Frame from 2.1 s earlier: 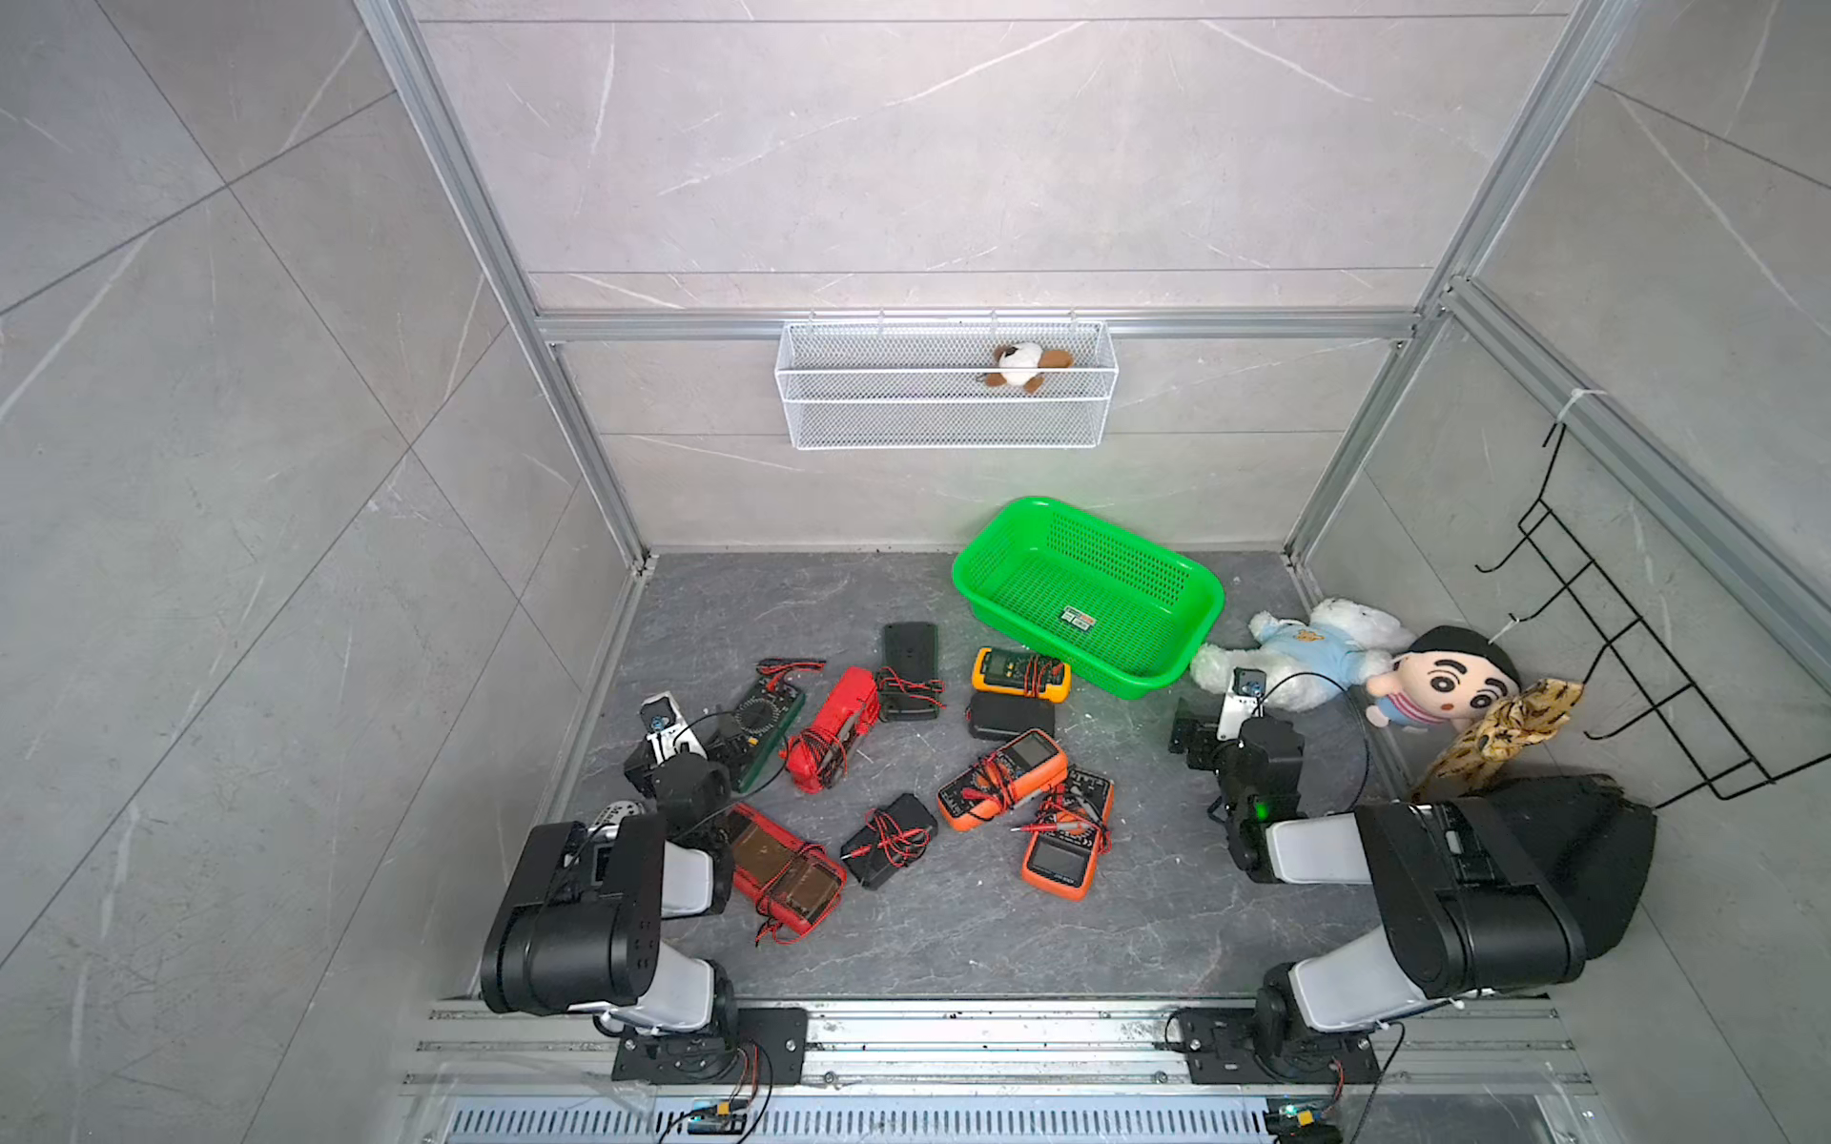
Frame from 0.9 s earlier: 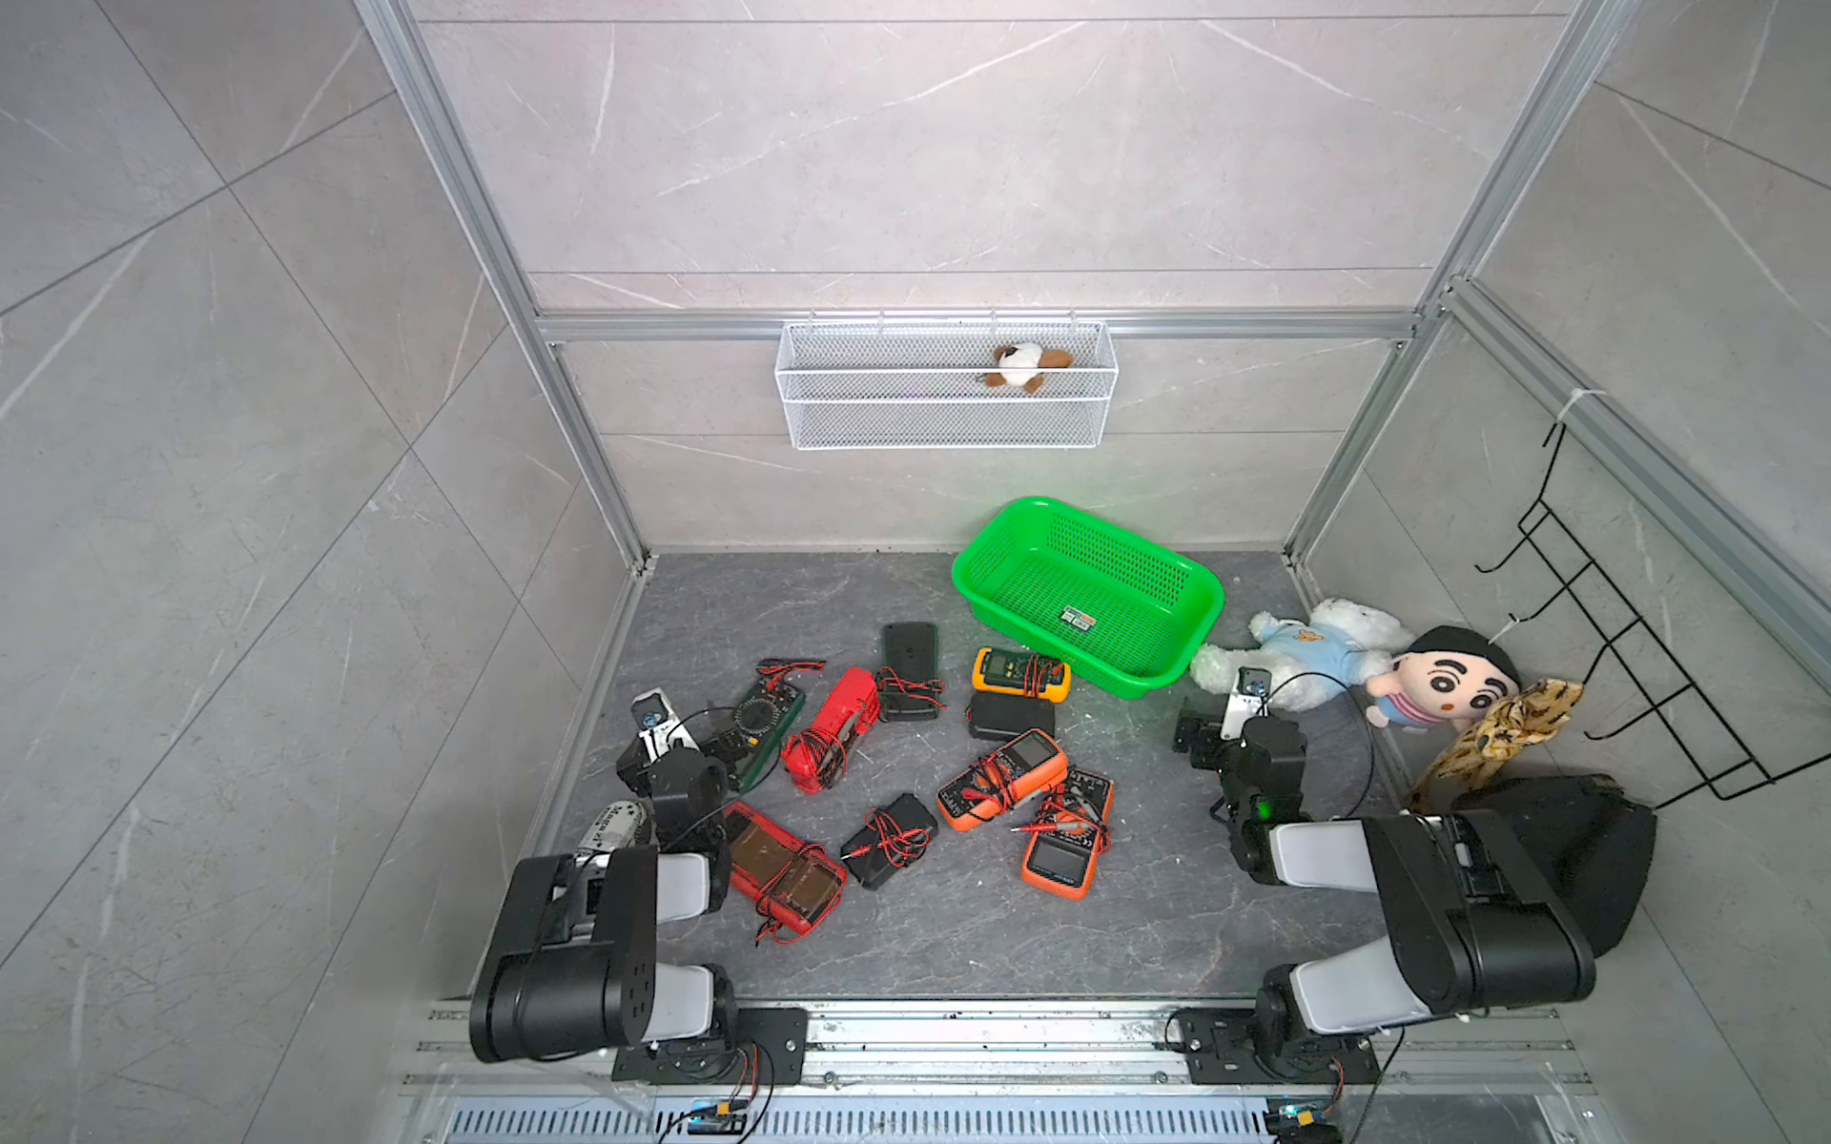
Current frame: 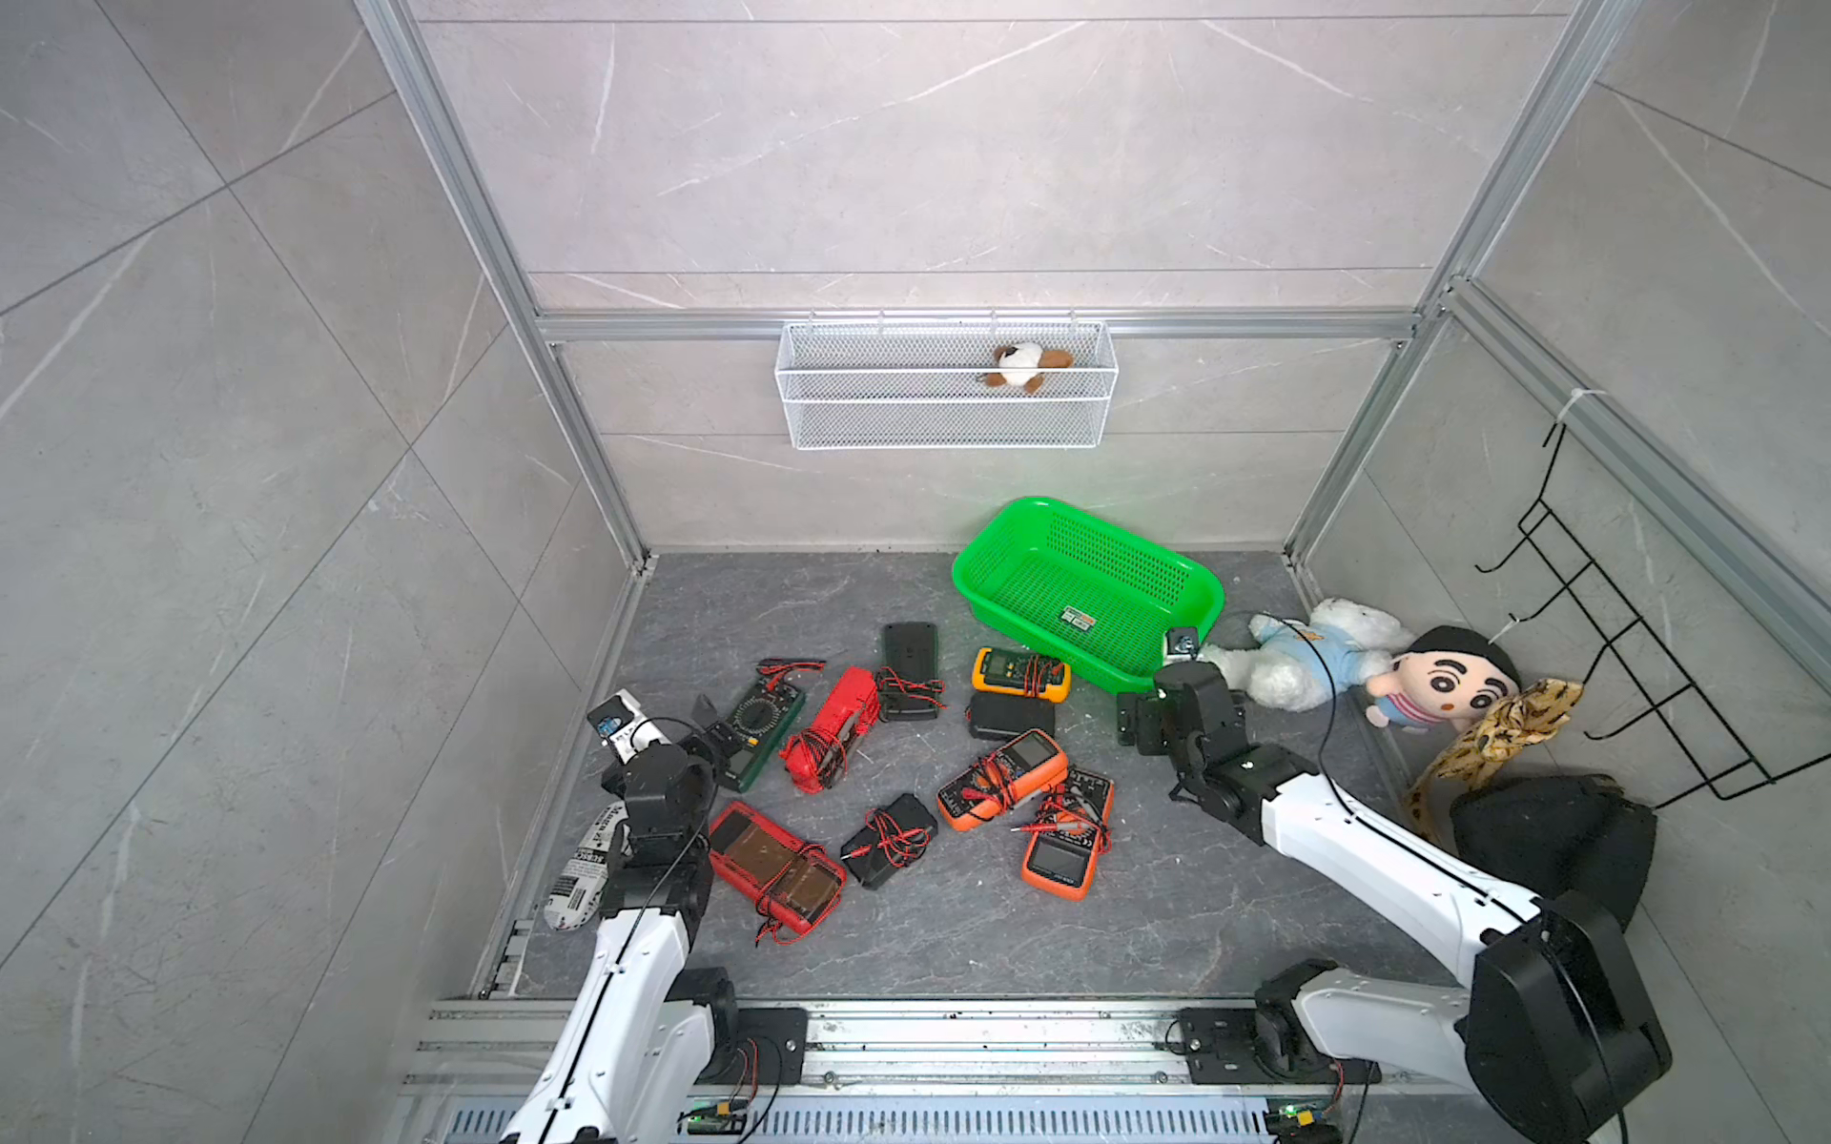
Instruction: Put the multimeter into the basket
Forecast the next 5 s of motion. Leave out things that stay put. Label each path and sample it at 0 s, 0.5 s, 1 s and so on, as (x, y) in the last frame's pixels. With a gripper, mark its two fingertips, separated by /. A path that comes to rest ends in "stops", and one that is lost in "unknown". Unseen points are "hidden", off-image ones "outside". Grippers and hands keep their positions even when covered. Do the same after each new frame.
orange multimeter with dark screen: (1067, 832) (1067, 832) (1067, 832) (1067, 835) (1072, 834) (1078, 833) (1097, 780) (1120, 714) (1126, 647) (1129, 616) (1142, 646)
robot's left gripper: (643, 741)/(705, 699) (759, 726)/(828, 706) (784, 729)/(850, 710) stops
robot's right gripper: (1129, 698)/(1205, 696) (1064, 735)/(1138, 732) (1058, 805)/(1135, 816) (1034, 844)/(1111, 853) (1028, 842)/(1102, 856) (1046, 839)/(1109, 855) (1079, 826)/(1147, 838) (1092, 718)/(1164, 731) (1115, 590)/(1176, 613) (1114, 590)/(1164, 616) (1115, 647)/(1162, 674)

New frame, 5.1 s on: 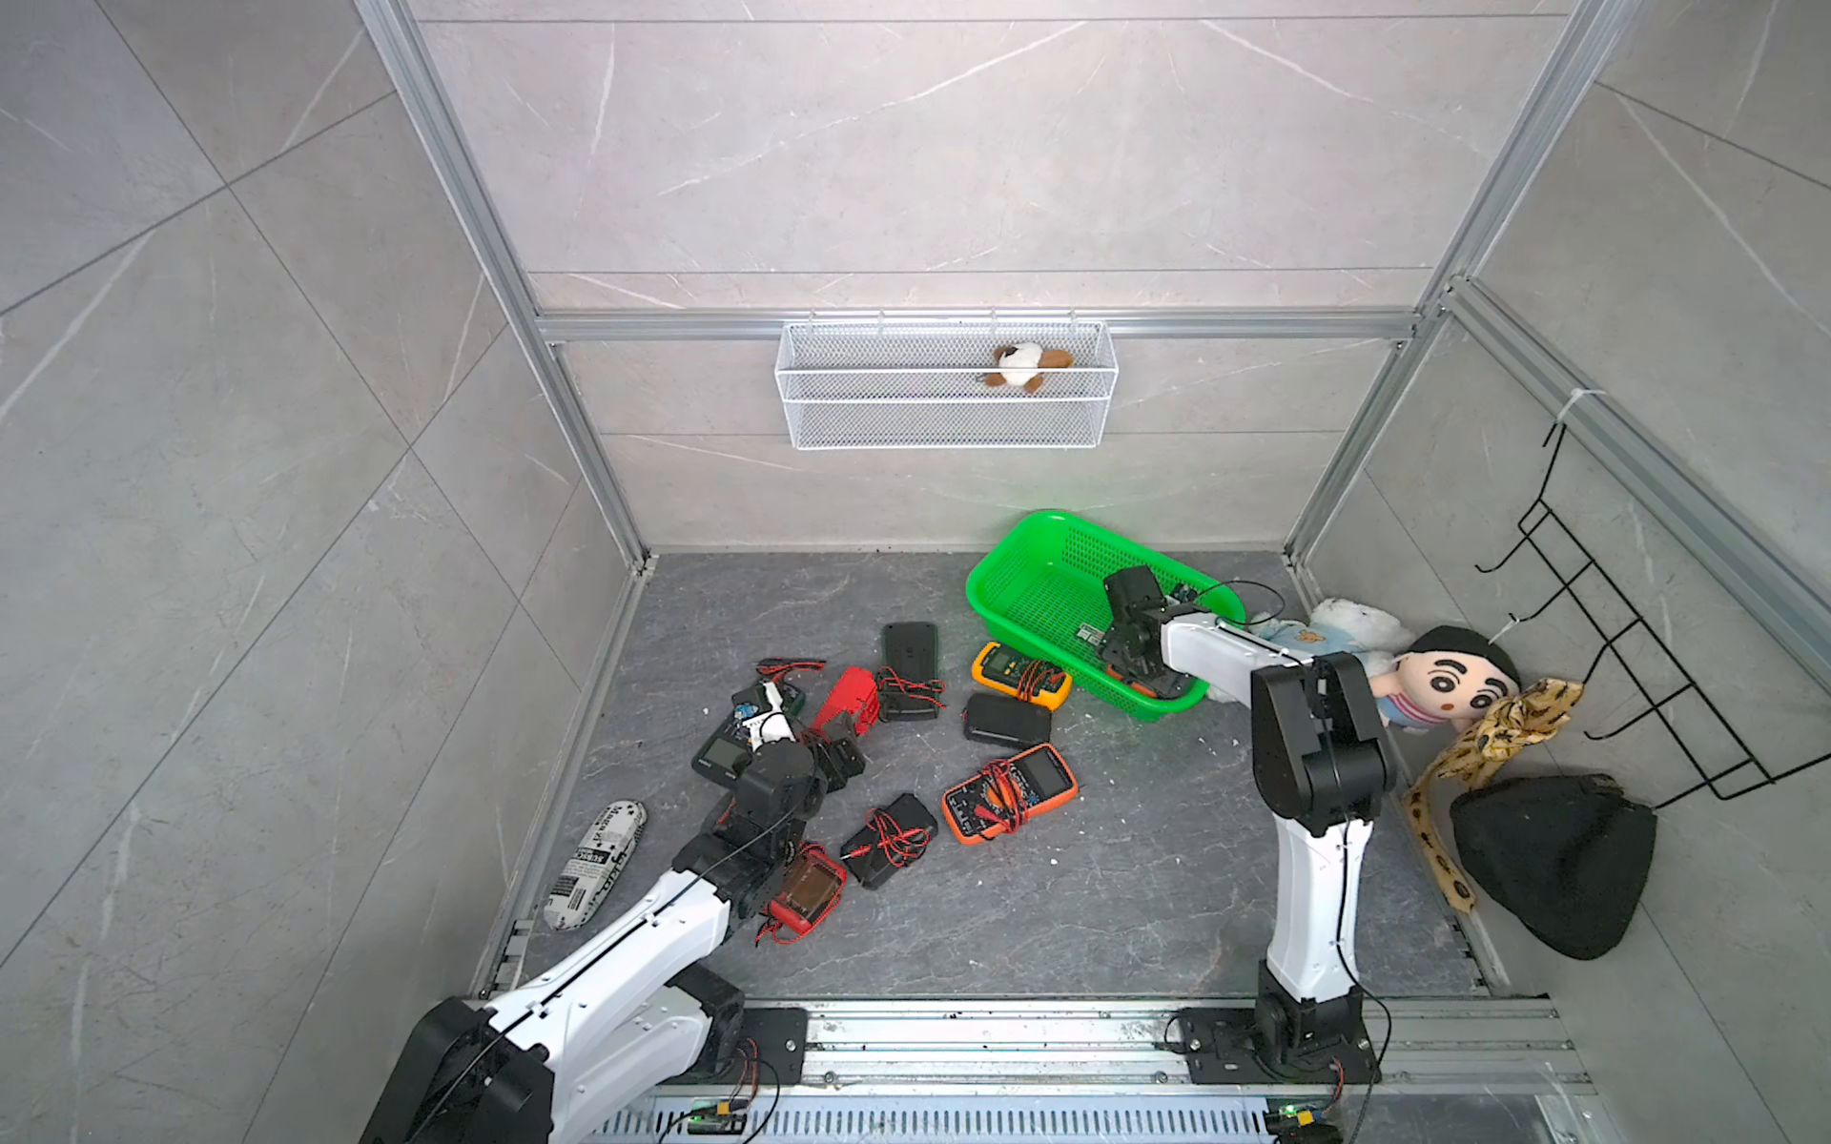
orange multimeter wrapped in leads: (1010, 792) (1010, 792) (1010, 792) (1010, 792) (1010, 792) (1010, 792) (1004, 794) (1000, 781) (1010, 712) stops
robot's left gripper: (782, 739)/(845, 715) (783, 734)/(842, 708) (844, 710)/(907, 710) (933, 725)/(990, 754) (977, 748)/(1024, 796) (986, 768)/(1028, 820) (976, 778)/(1015, 829) (960, 780)/(996, 827) (952, 727)/(1004, 763) (952, 721)/(1006, 752) (968, 728)/(1021, 762)
robot's right gripper: (1119, 652)/(1168, 680) (1114, 656)/(1172, 686) (1123, 616)/(1189, 644) (1167, 664)/(1239, 697) (1182, 672)/(1255, 708) (1179, 683)/(1252, 718) (1174, 690)/(1247, 724) (1151, 698)/(1218, 729) (1080, 691)/(1119, 709) (1001, 715)/(1037, 727) (990, 701)/(1004, 706)

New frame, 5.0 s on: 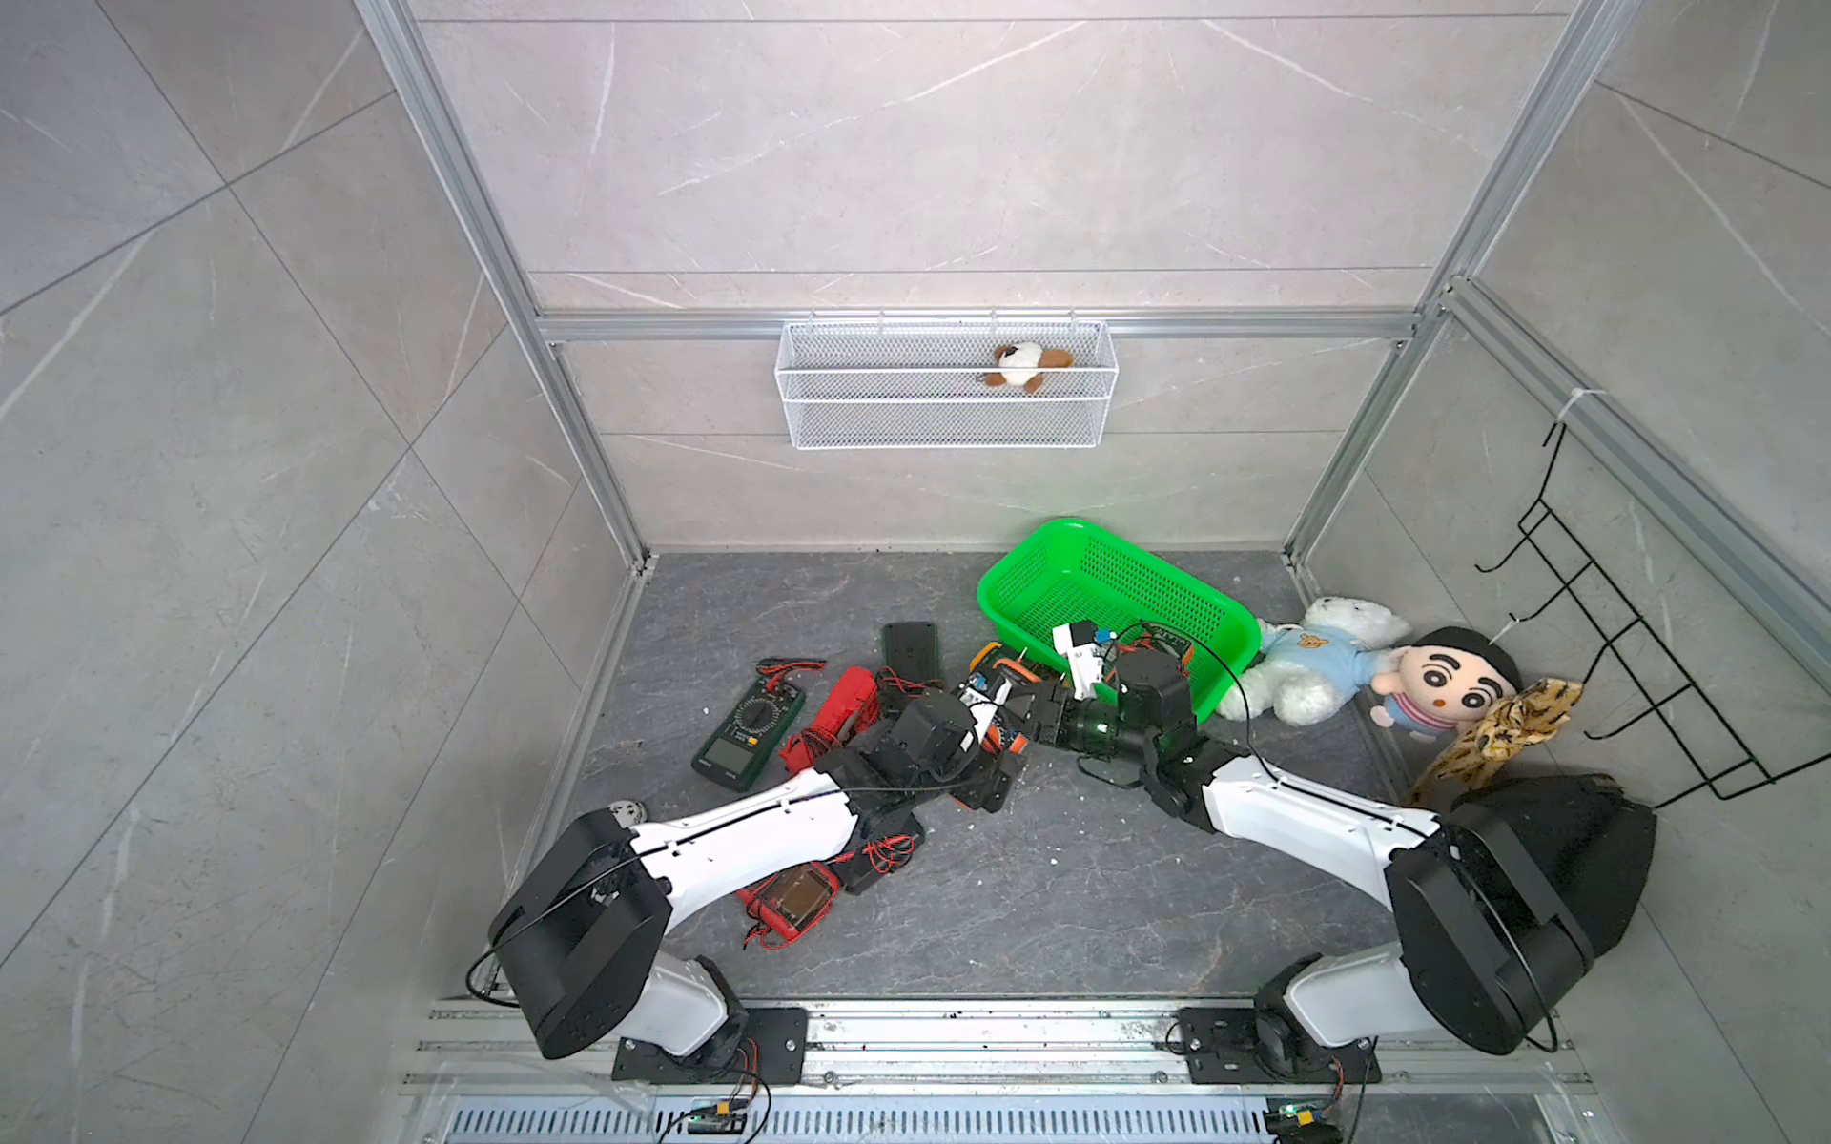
orange multimeter wrapped in leads: (1001, 706) (1039, 681) (1102, 575) (1111, 596) (1091, 617) (1077, 637) (1057, 633) (1037, 630) (1030, 632) stops
yellow multimeter: (1019, 678) (1019, 678) (1019, 678) (1019, 678) (1016, 684) (1007, 707) stops
robot's left gripper: (968, 728)/(1021, 762) (954, 688)/(1020, 719) (889, 698)/(961, 713) (858, 699)/(931, 703) stops
robot's right gripper: (990, 701)/(1004, 706) (1030, 648)/(1049, 654) (1101, 548)/(1123, 554) (1114, 566)/(1136, 574) (1083, 589)/(1099, 598) (1072, 619)/(1086, 630) (1078, 602)/(1107, 615) (1078, 622)/(1114, 633) (1039, 625)/(1091, 650) (1040, 620)/(1074, 640) (1033, 614)/(1052, 622)

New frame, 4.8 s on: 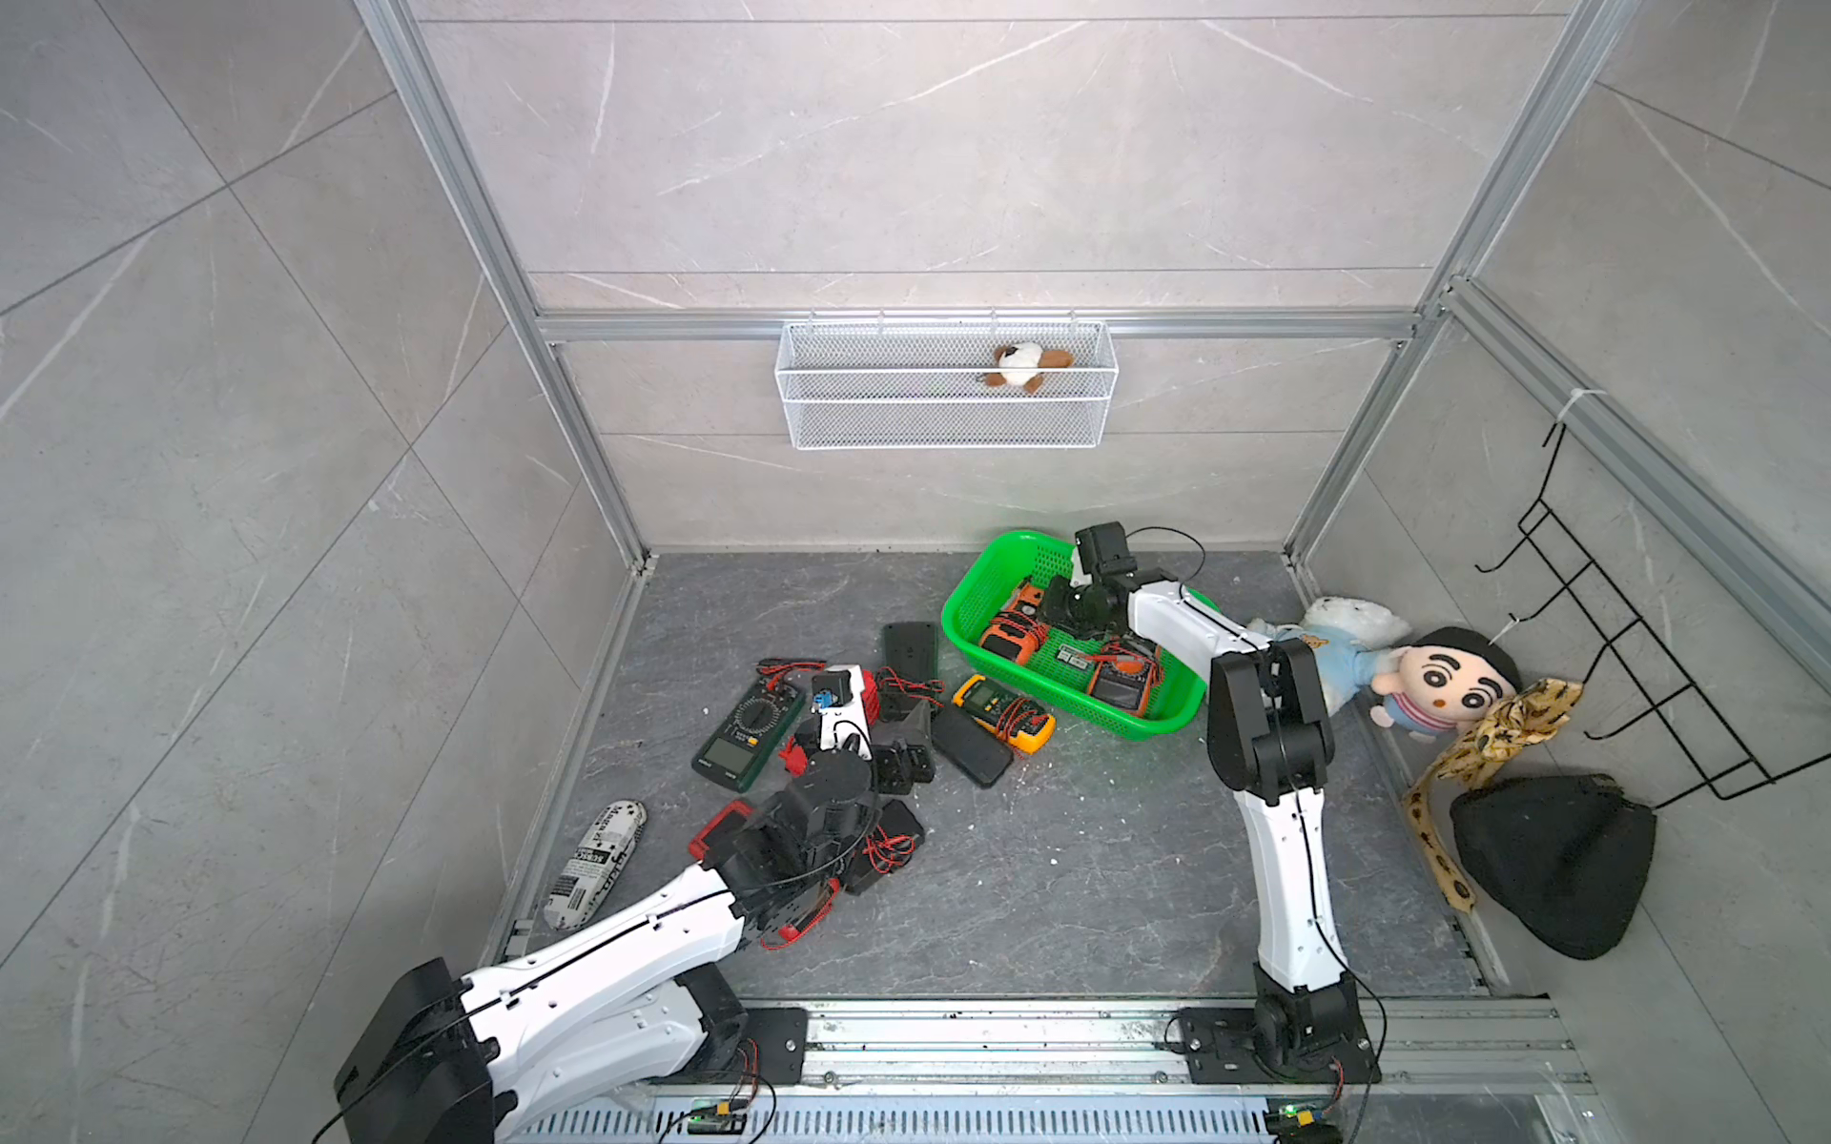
plain black multimeter: (967, 744) (967, 744) (967, 744) (967, 744) (967, 744) (967, 744) (966, 747) (964, 755) (957, 758) (973, 722) (1018, 631)
robot's left gripper: (852, 705)/(926, 705) (848, 707)/(921, 705) (796, 736)/(868, 712) (699, 821)/(753, 762) (694, 841)/(743, 779) (738, 779)/(789, 726) (726, 735)/(771, 680) (715, 694)/(752, 635) (709, 698)/(742, 636) (699, 686)/(733, 624) (697, 656)/(737, 599)
robot's right gripper: (1036, 611)/(1054, 620) (1025, 612)/(1057, 623) (1021, 629)/(1073, 635) (1018, 690)/(1081, 687) (1005, 705)/(1068, 695) (950, 758)/(1004, 725) (935, 755)/(986, 718) (932, 757)/(974, 727) (931, 773)/(971, 745) (936, 747)/(973, 723) (974, 624)/(1021, 616)

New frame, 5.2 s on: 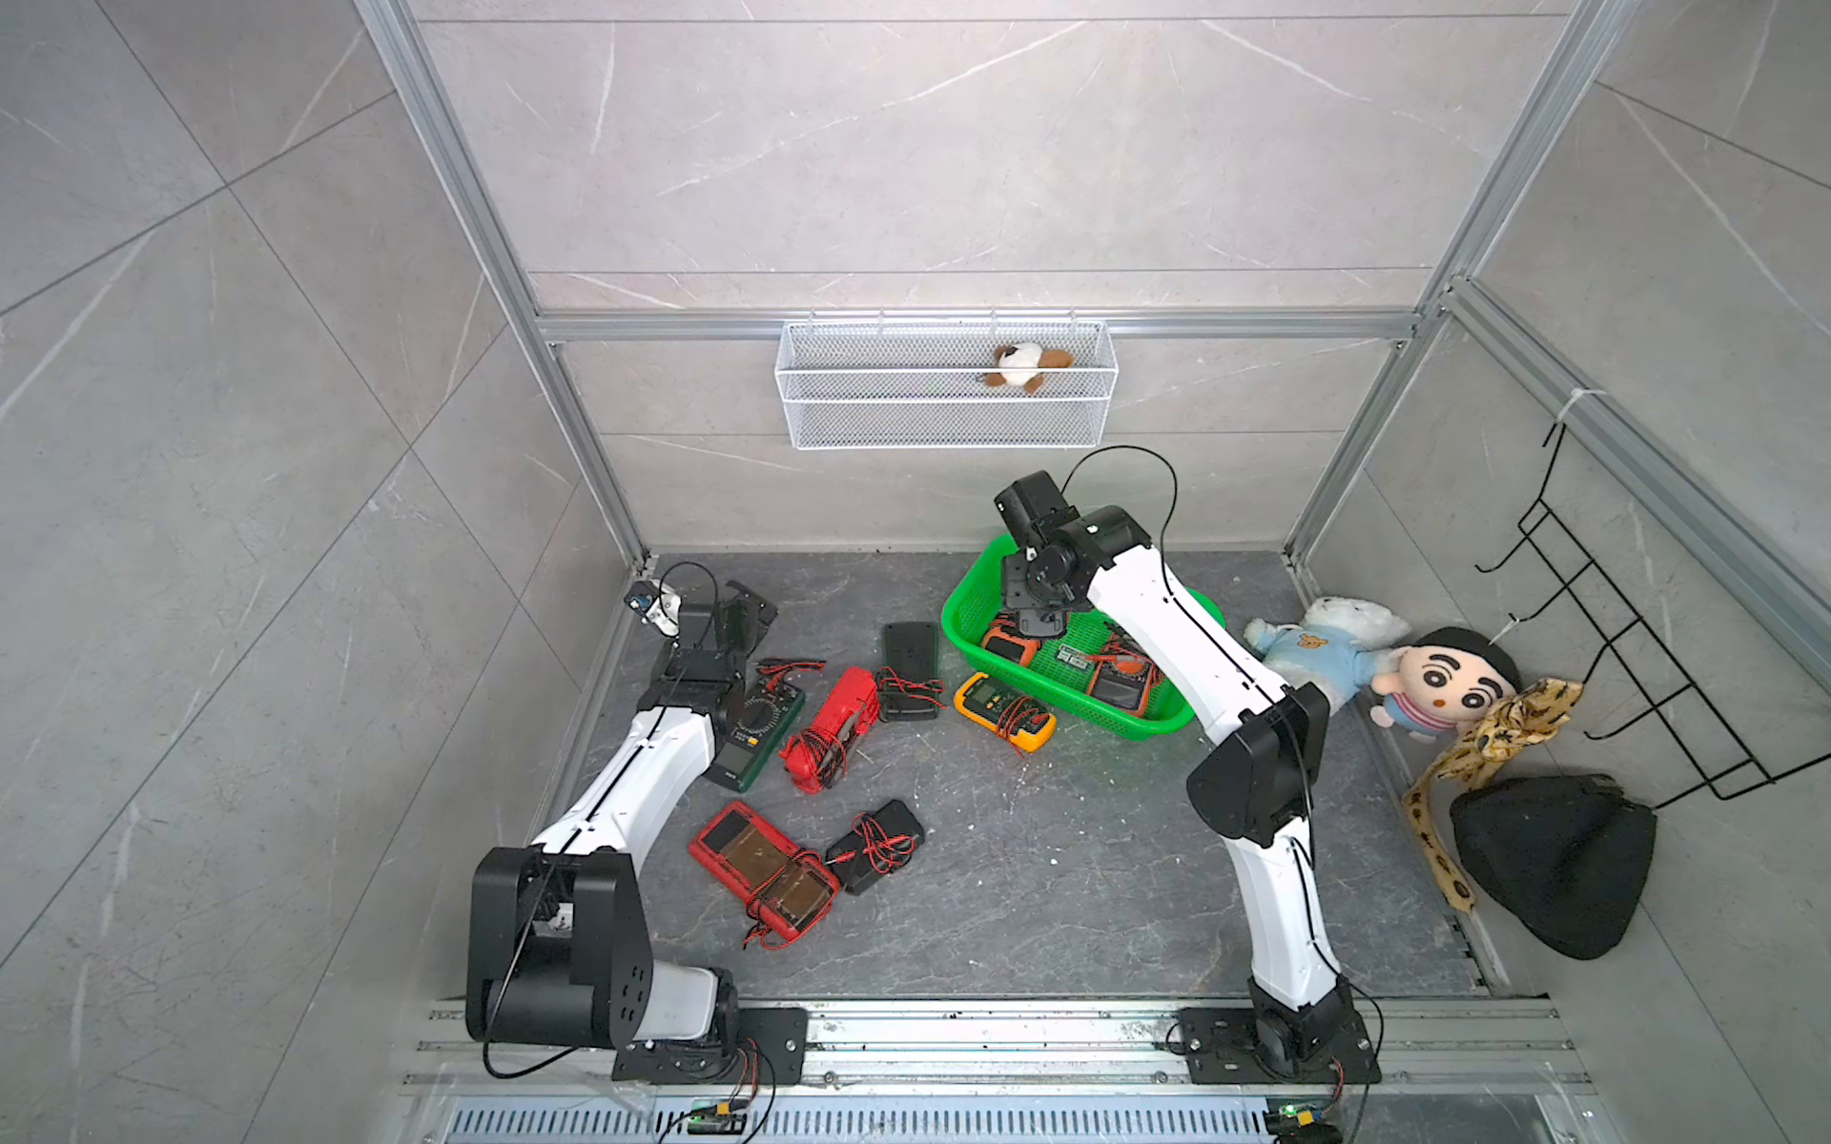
plain black multimeter: (1036, 595) (1063, 601) (1081, 614) (1080, 638) (1073, 652) stops
robot's left gripper: (702, 646)/(743, 592) (711, 641)/(752, 588) (722, 649)/(763, 598) (726, 654)/(767, 604) (725, 652)/(766, 601) (725, 669)/(770, 619) (747, 677)/(799, 644) (771, 687)/(833, 674) (781, 690)/(842, 686) (788, 685)/(850, 684) (813, 707)/(876, 712)
robot's right gripper: (1015, 593)/(1062, 593) (1049, 579)/(1092, 585) (1070, 608)/(1109, 620) (1064, 633)/(1102, 648) (1050, 657)/(1089, 673) (1039, 659)/(1099, 679) (1037, 633)/(1101, 650) (1050, 631)/(1117, 650) stops

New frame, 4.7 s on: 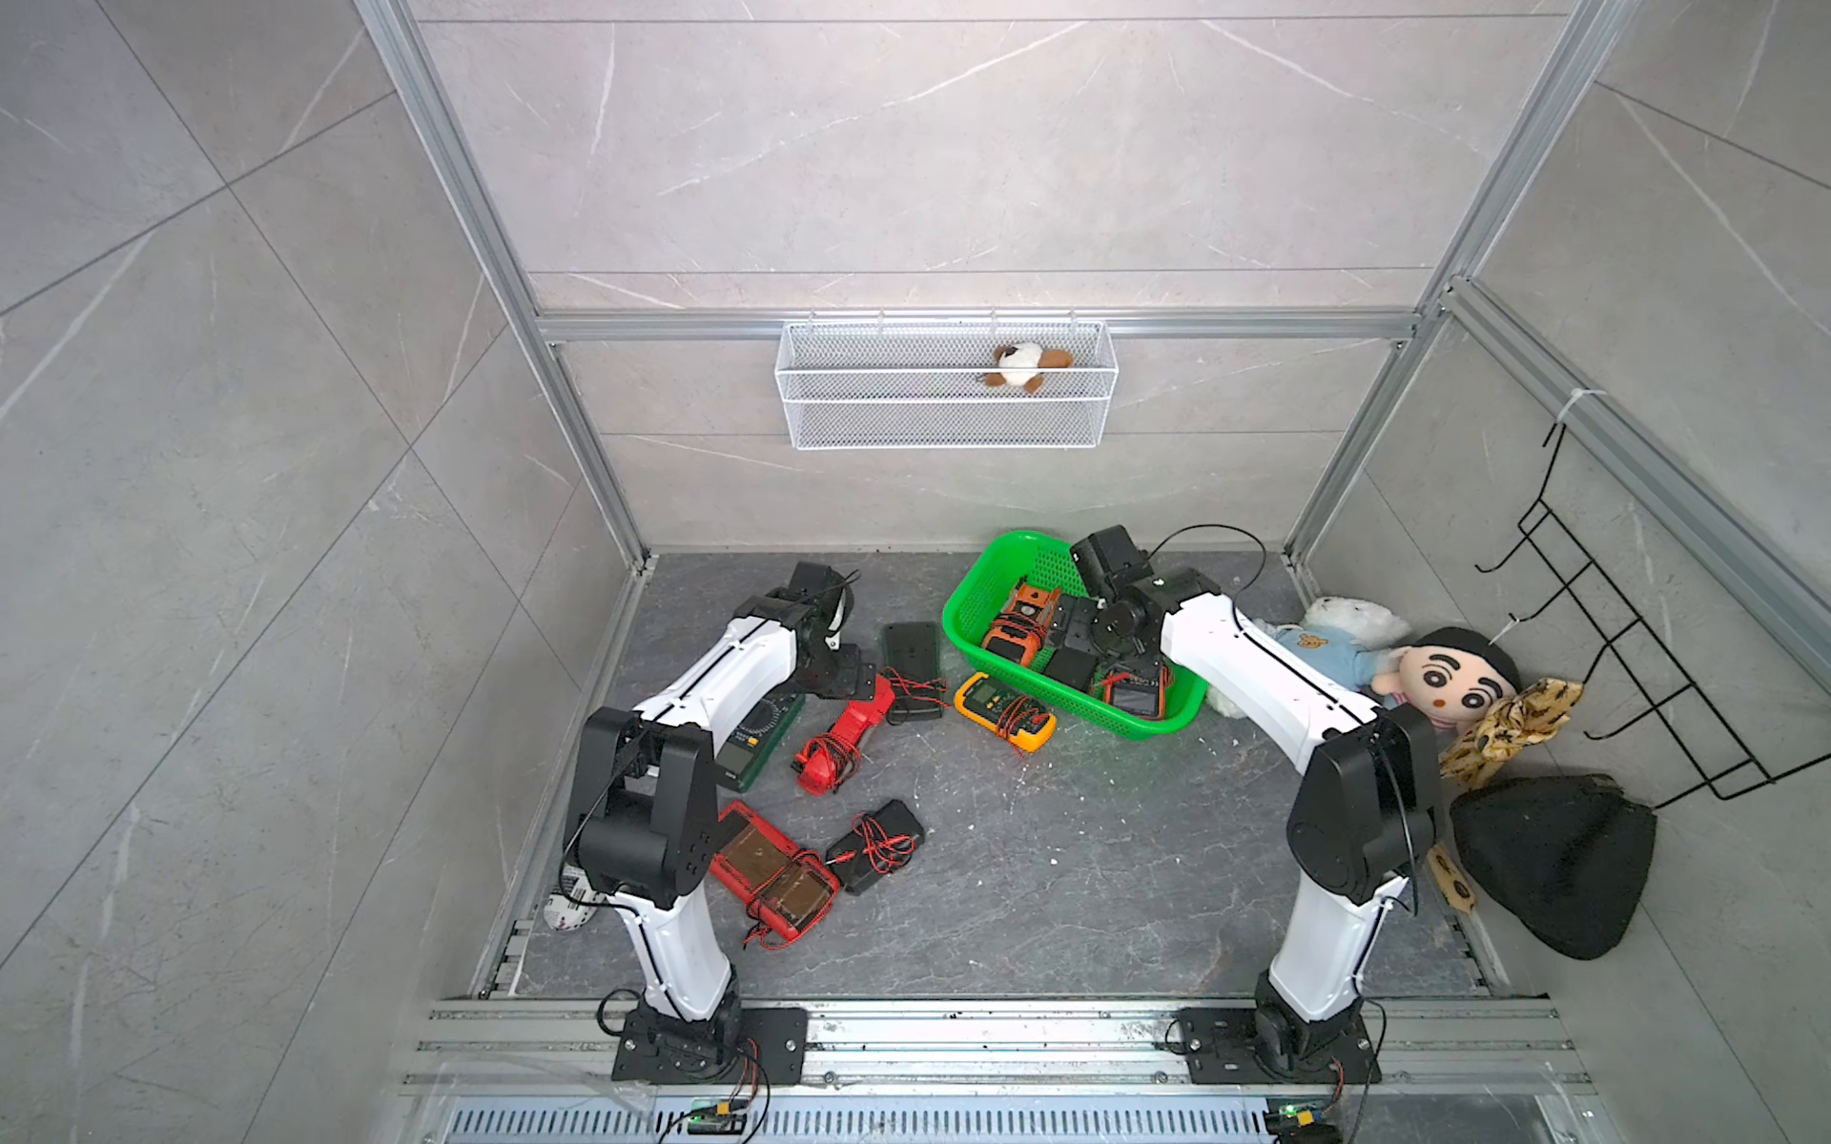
red multimeter: (844, 732) (844, 733) (844, 744) (847, 743) (854, 741) (843, 707) (868, 638) (928, 586) (980, 590) (1007, 592) (1010, 595)
robot's left gripper: (802, 689)/(867, 691) (817, 713)/(880, 718) (817, 737)/(881, 745) (817, 747)/(881, 741) (824, 746)/(880, 732) (804, 735)/(860, 722) (810, 635)/(868, 622) (932, 555)/(987, 550) (978, 567)/(1030, 573) (987, 571)/(1035, 588) (986, 566)/(1041, 587)
robot's right gripper: (1061, 634)/(1127, 657) (1056, 630)/(1122, 653) (1056, 630)/(1122, 653) (1054, 631)/(1120, 653) (1052, 635)/(1118, 657) (1051, 630)/(1118, 650) (1081, 597)/(1147, 624) (1120, 591)/(1181, 624) stops

